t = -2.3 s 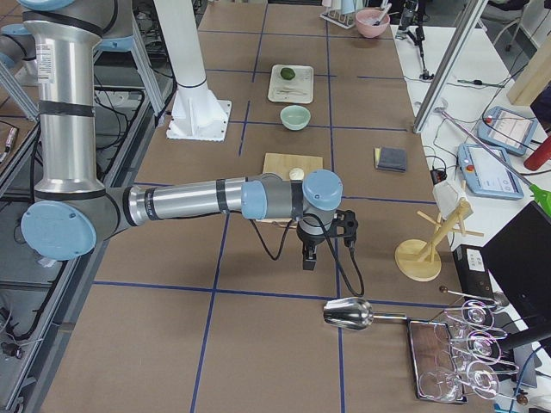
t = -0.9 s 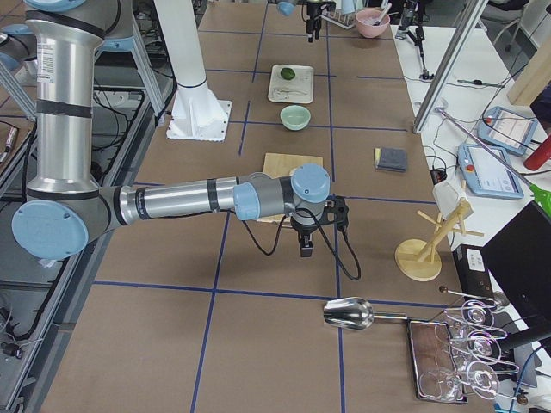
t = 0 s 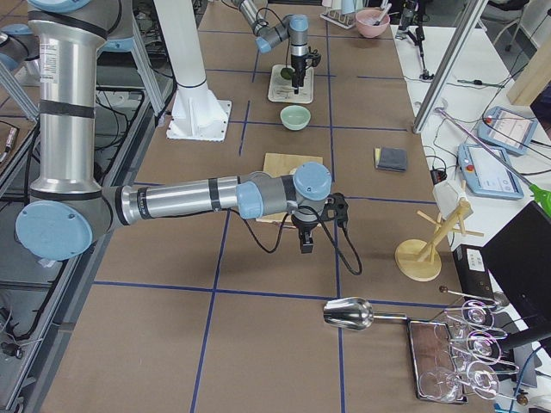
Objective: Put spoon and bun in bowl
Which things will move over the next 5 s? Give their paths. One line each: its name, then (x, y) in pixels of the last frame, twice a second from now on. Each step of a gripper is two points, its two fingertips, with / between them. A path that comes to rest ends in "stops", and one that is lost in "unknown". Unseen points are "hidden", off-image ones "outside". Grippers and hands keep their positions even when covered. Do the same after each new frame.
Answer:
white spoon: (293, 90) (293, 90) (293, 90) (292, 89) (294, 94) (297, 104) (300, 114) hidden hidden hidden (301, 117)
robot's left gripper: (300, 87)/(295, 94) (303, 87)/(299, 95) (302, 90)/(300, 95) (301, 90)/(300, 92) (307, 92)/(306, 93) (314, 105)/(314, 105) (313, 106)/(314, 109) (321, 85)/(321, 91) (325, 69)/(324, 75) stops
robot's right gripper: (300, 219)/(304, 247) (300, 220)/(303, 248) (300, 222)/(303, 249) (300, 222)/(303, 249) (300, 216)/(303, 243) (299, 206)/(301, 233) (300, 200)/(301, 225) (311, 162)/(310, 184) (301, 156)/(301, 174) (295, 162)/(296, 178) (294, 167)/(294, 182)

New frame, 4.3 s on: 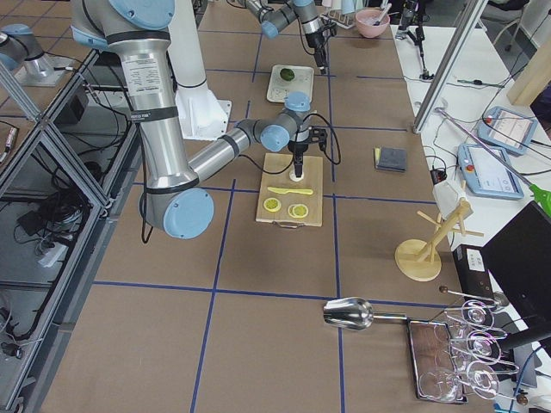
round white bun: (296, 175) (296, 175) (297, 173) (300, 168) (302, 164) (303, 150) (301, 125) (299, 105) (299, 115) hidden hidden
robot's left gripper: (325, 68)/(323, 74) (325, 68)/(323, 74) (324, 66)/(323, 73) (324, 66)/(322, 72) (324, 66)/(322, 72) (323, 65)/(322, 71) (321, 50)/(318, 58) (324, 38)/(321, 46) (324, 36)/(321, 44) (325, 27)/(319, 36) (327, 6)/(319, 15)
robot's right gripper: (298, 159)/(298, 176) (294, 165)/(295, 180) (294, 168)/(294, 181) (295, 167)/(296, 178) (299, 164)/(299, 173) (304, 146)/(304, 155) (303, 112)/(301, 122) (299, 99)/(296, 109) (295, 101)/(291, 115) (305, 117)/(299, 133) (318, 155)/(314, 175)

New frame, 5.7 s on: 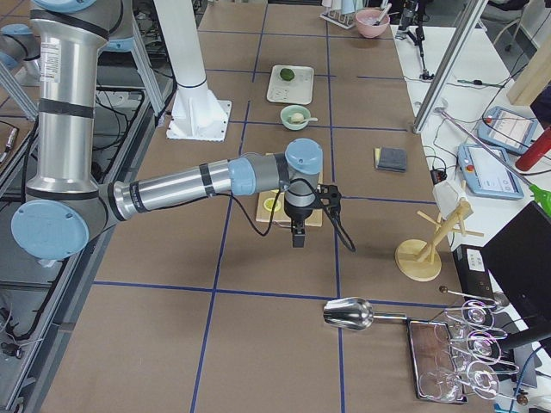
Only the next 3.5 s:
robot's left gripper: outside outside outside outside outside outside/(306, 0) stops
robot's right gripper: (294, 221)/(295, 247) (283, 236)/(282, 264) (285, 234)/(284, 262) (284, 233)/(283, 262) (285, 234)/(284, 262) (286, 233)/(285, 262) (287, 243)/(287, 271) (285, 252)/(284, 280)

